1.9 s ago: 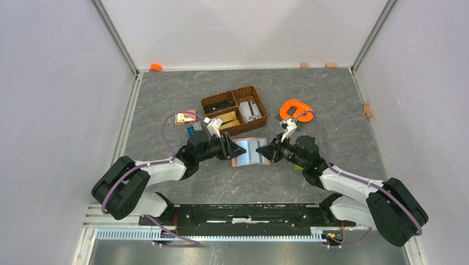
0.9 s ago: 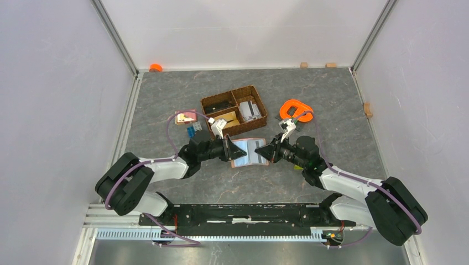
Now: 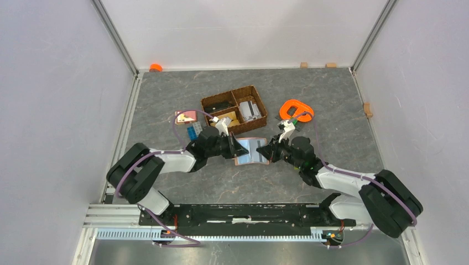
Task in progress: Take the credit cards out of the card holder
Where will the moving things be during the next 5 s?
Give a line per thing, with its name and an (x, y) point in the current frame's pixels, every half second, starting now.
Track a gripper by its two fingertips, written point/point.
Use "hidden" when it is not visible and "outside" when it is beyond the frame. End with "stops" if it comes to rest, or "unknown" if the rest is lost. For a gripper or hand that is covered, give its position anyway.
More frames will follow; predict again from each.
robot's right gripper: (259, 148)/(260, 147) (261, 152)/(262, 151) (261, 153)/(265, 152) (262, 155)/(269, 154) (262, 156)/(266, 155) (263, 154)/(265, 153) (262, 154)/(262, 153) stops

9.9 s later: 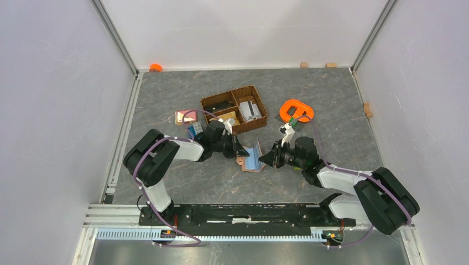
robot's right gripper: (259, 158)/(261, 158) (260, 156)/(263, 155) (258, 156)/(262, 154) (253, 156)/(256, 154) (255, 153)/(256, 153) (256, 153)/(256, 152) (256, 153)/(257, 152) (264, 153)/(265, 153) (260, 155)/(270, 152) (265, 148)/(277, 142) (260, 156)/(267, 153)

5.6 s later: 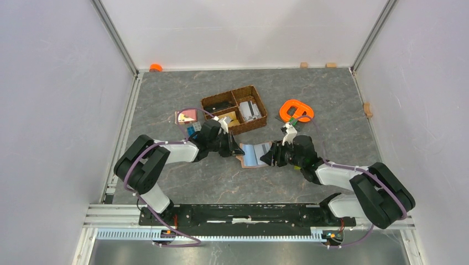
robot's right gripper: (261, 158)/(269, 156) (263, 156)/(270, 155) (262, 157)/(268, 156) (262, 158)/(269, 156) (263, 157)/(271, 155) (261, 157)/(267, 156) (260, 156)/(264, 154) (256, 157)/(260, 155) (256, 160)/(258, 159) stops

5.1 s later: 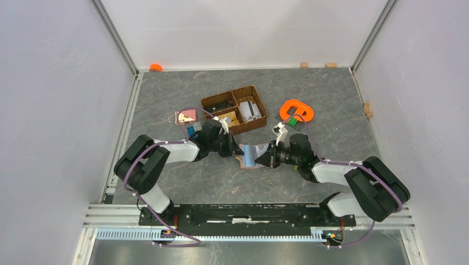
robot's right gripper: (256, 160)/(256, 160) (255, 163)/(261, 160) (252, 160)/(260, 156) (254, 159)/(258, 157) (255, 158)/(263, 155) (256, 158)/(265, 155) (257, 159)/(265, 155) (257, 159)/(268, 154) (258, 156)/(270, 150) stops

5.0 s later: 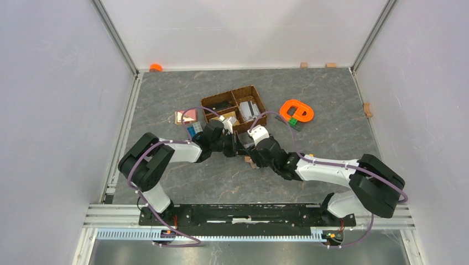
brown card holder with blue sleeves: (258, 152) (258, 152) (258, 152) (258, 152) (258, 152) (256, 152) (256, 148) (256, 144) (256, 141) (258, 141) (263, 142)
robot's left gripper: (249, 154)/(249, 154) (248, 155)/(248, 155) (246, 154)/(246, 154) (246, 154)/(246, 154) (245, 153)/(249, 152) (248, 155)/(250, 154) (249, 151)/(249, 151) (248, 148)/(248, 148) (249, 142)/(249, 142) (253, 145)/(253, 145) (255, 145)/(255, 145)
robot's right gripper: (255, 157)/(268, 149) (265, 151)/(274, 147) (275, 147)/(284, 145) (268, 148)/(275, 146) (260, 155)/(265, 153) (256, 158)/(259, 156) (260, 155)/(263, 153) (262, 150)/(267, 147) (264, 146)/(274, 143) (261, 147)/(272, 142) (262, 146)/(268, 142)

